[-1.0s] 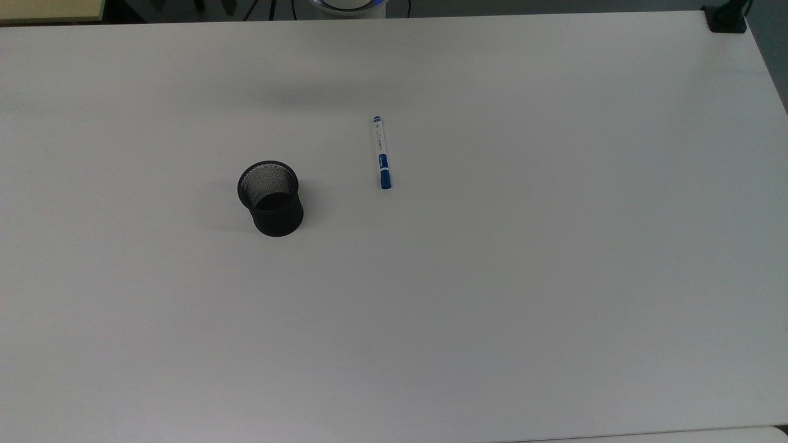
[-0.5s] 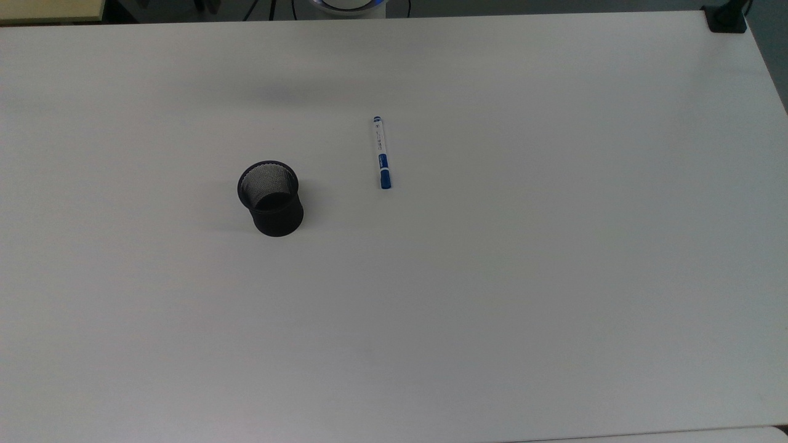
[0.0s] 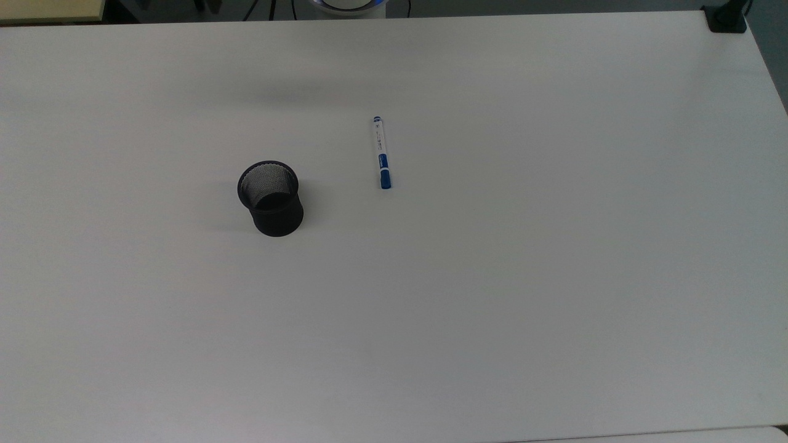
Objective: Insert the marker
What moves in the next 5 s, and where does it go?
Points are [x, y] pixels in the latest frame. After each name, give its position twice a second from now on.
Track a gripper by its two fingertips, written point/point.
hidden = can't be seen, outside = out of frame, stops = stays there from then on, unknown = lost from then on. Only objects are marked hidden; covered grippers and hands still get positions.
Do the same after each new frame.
blue and white marker: [382, 153] [382, 153] [382, 153] [382, 153] [382, 153] [382, 153] [382, 153] [382, 153] [379, 150] [374, 143] [339, 136]
gripper: [151, 8]/[215, 12] [153, 10]/[217, 13] [156, 12]/[221, 14] [211, 64]/[272, 62] [293, 111]/[348, 102] [337, 161]/[383, 155] [357, 164]/[390, 159] [368, 175]/[392, 171] [377, 175]/[387, 174] [375, 174]/[385, 173] [336, 149]/[347, 149]

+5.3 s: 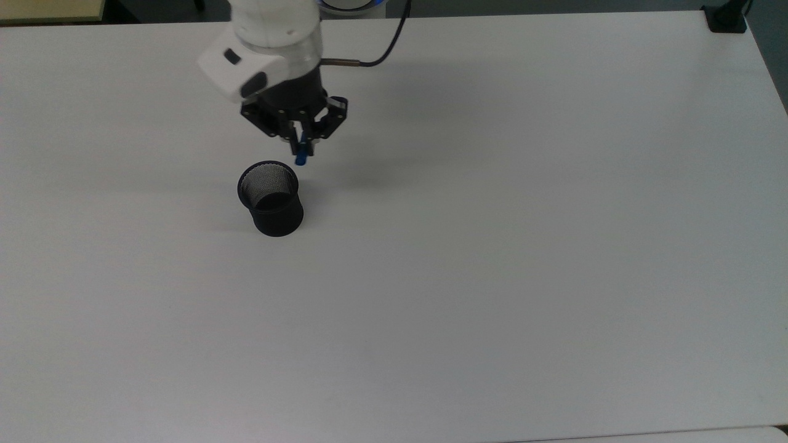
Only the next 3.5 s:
blue and white marker: [310, 133] [244, 159] [239, 181] [266, 203] stops
gripper: [296, 151]/[308, 152] [215, 171]/[227, 173] [217, 196]/[229, 199] [253, 214]/[264, 216] [242, 210]/[258, 215] [235, 188]/[272, 199] [234, 122]/[293, 135] [221, 73]/[283, 84]

